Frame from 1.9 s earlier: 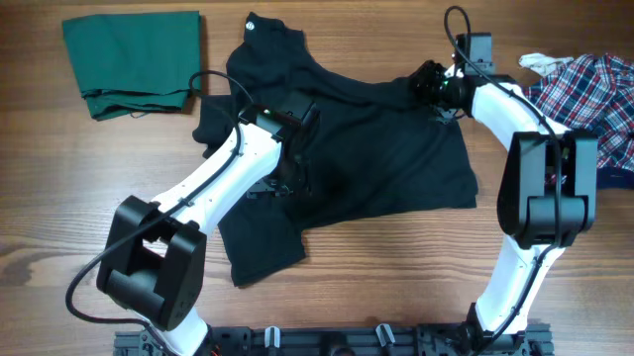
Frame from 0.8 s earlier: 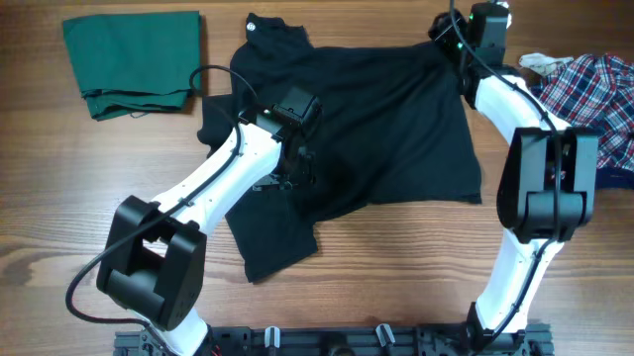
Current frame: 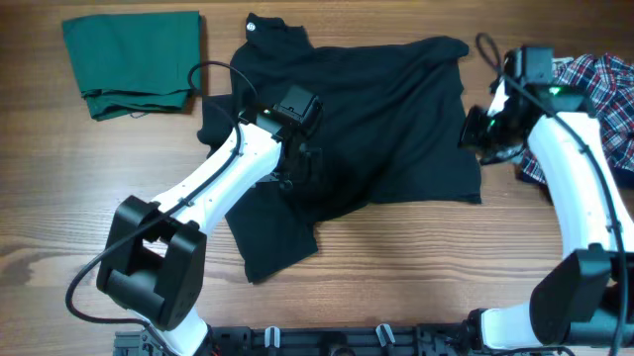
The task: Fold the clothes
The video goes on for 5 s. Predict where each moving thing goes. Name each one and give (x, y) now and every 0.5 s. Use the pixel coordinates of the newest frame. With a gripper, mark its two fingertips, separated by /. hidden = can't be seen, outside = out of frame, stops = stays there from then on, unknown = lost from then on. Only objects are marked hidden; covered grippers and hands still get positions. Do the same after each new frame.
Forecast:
black polo shirt: (339, 136) (339, 136) (340, 136) (342, 138) (351, 148) (364, 156) (358, 153) stops
robot's left gripper: (262, 177)/(309, 176) (261, 177)/(308, 176) (260, 179)/(307, 178) (258, 182)/(305, 181) (258, 182)/(305, 181) (250, 181)/(297, 179) (245, 141)/(283, 138) (220, 147)/(260, 142) (201, 136)/(246, 131) (244, 182)/(266, 179) (267, 207)/(267, 207)
robot's right gripper: (469, 146)/(469, 146) (457, 158)/(457, 158) (459, 188)/(460, 188) (469, 207)/(470, 207) (482, 236)/(482, 237) (499, 240)/(502, 244) (483, 211)/(496, 225) stops

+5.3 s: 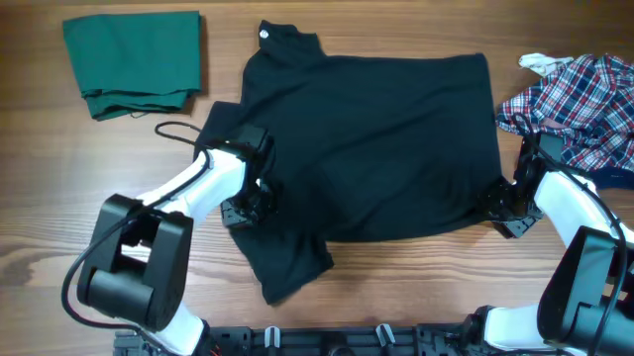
black polo shirt: (354, 154) (347, 157) (345, 157) stops
robot's left gripper: (259, 226)/(259, 226) (233, 222)/(259, 217) (241, 98)/(289, 93) (252, 77)/(252, 77) (255, 86)/(255, 86) (238, 95)/(238, 95) (214, 90)/(236, 85) (258, 209)/(298, 203) (287, 250)/(287, 250) (283, 279)/(283, 279) (251, 297)/(251, 297)
robot's right gripper: (481, 209)/(495, 225) (478, 207)/(496, 225) (486, 163)/(518, 195) (475, 154)/(482, 160) (481, 169)/(507, 190) (480, 173)/(506, 195) (478, 175)/(506, 199) (473, 177)/(504, 202) (473, 177)/(504, 202) (471, 175)/(502, 200) (475, 176)/(510, 205)

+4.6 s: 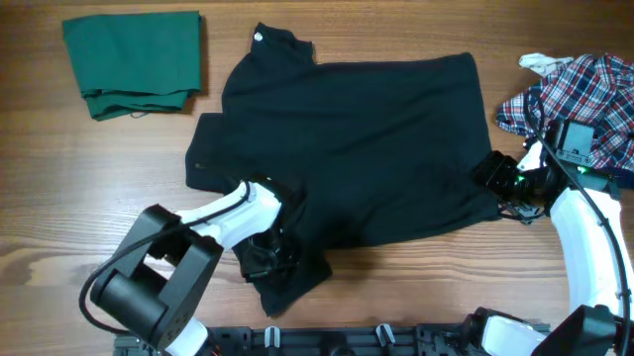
robot's left gripper: (273, 289)/(273, 289) (246, 303)/(246, 303) (248, 298)/(248, 298) (231, 282)/(278, 265) (241, 276)/(279, 260) (246, 275)/(278, 261) (267, 264)/(267, 264) stops
robot's right gripper: (472, 173)/(503, 198) (477, 177)/(515, 207) (485, 182)/(523, 215) (490, 195)/(530, 228) (481, 196)/(517, 231) (478, 196)/(514, 231) (472, 210)/(504, 246) (477, 219)/(489, 233) (475, 211)/(488, 228) (479, 210)/(487, 220) (486, 223)/(486, 223)

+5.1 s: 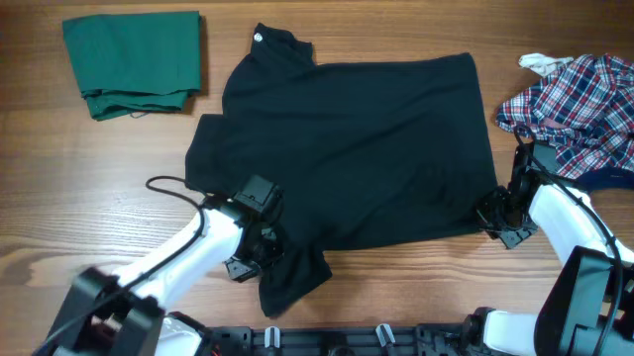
black polo shirt: (342, 157) (341, 156) (341, 148) (342, 137) (342, 130) (339, 128) (339, 128) (339, 128) (339, 128) (341, 128) (344, 130)
robot's left gripper: (266, 269)/(266, 269) (270, 253)/(270, 253) (276, 223)/(276, 223) (251, 185)/(251, 185) (247, 169)/(247, 169) (244, 166)/(245, 166) (227, 170)/(253, 159) (221, 169)/(258, 157) (249, 187)/(249, 187) (261, 181)/(261, 181) (259, 178)/(259, 177)
robot's right gripper: (486, 226)/(486, 226) (493, 213)/(493, 213) (493, 195)/(493, 195) (494, 184)/(495, 184) (491, 173)/(491, 174) (467, 147)/(467, 148) (478, 162)/(485, 171) (484, 137)/(521, 166) (466, 180)/(466, 180) (460, 172)/(460, 172) (457, 160)/(457, 160)

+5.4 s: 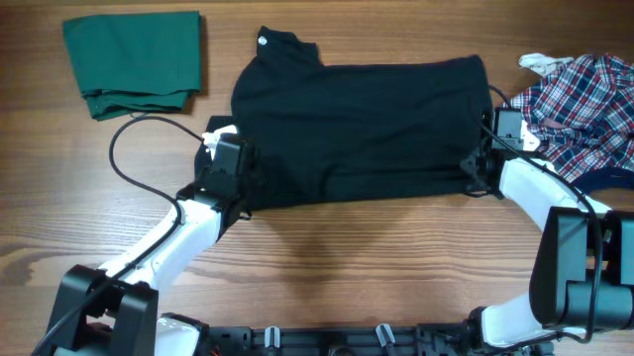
robot's left gripper: (245, 171)/(247, 170) (242, 165)/(257, 162) (253, 203)/(284, 198) (252, 184)/(281, 177) (226, 180)/(264, 171) (208, 138)/(252, 127) (223, 37)/(269, 30) (251, 32)/(291, 28) (256, 41)/(293, 37) (254, 48)/(289, 44) (254, 47)/(287, 42)
robot's right gripper: (486, 170)/(488, 171) (481, 154)/(517, 183) (442, 143)/(481, 165) (438, 146)/(477, 167) (450, 143)/(490, 165) (439, 104)/(478, 122) (456, 29)/(499, 45) (451, 34)/(493, 44) (446, 58)/(487, 67) (445, 67)/(485, 77) (447, 59)/(488, 66)

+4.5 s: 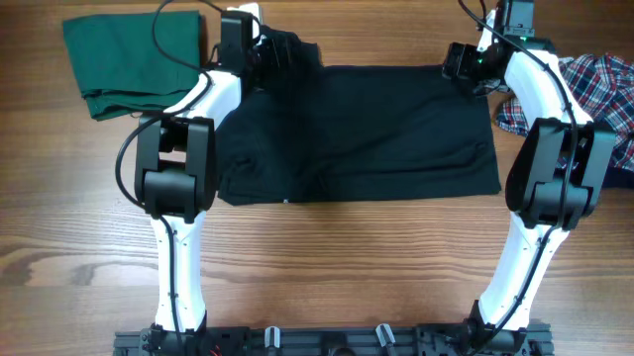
black polo shirt: (346, 132) (346, 132) (346, 132) (346, 132) (346, 132) (346, 132) (346, 132) (346, 133) (347, 137) (347, 141) (348, 146)
robot's left gripper: (254, 48)/(289, 44) (254, 47)/(287, 42) (254, 46)/(286, 42) (258, 47)/(285, 42) (258, 48)/(276, 44) (275, 50)/(275, 50) (273, 49)/(273, 49) (268, 61)/(269, 61) (261, 77)/(261, 77) (253, 92)/(253, 92) (245, 108)/(245, 108)
robot's right gripper: (445, 67)/(485, 77) (447, 59)/(488, 66) (451, 61)/(491, 66) (452, 62)/(489, 67) (454, 64)/(485, 68) (467, 68)/(467, 68) (468, 67)/(468, 67) (474, 64)/(474, 65) (478, 72)/(479, 72) (478, 87)/(479, 87) (484, 87)/(484, 87)

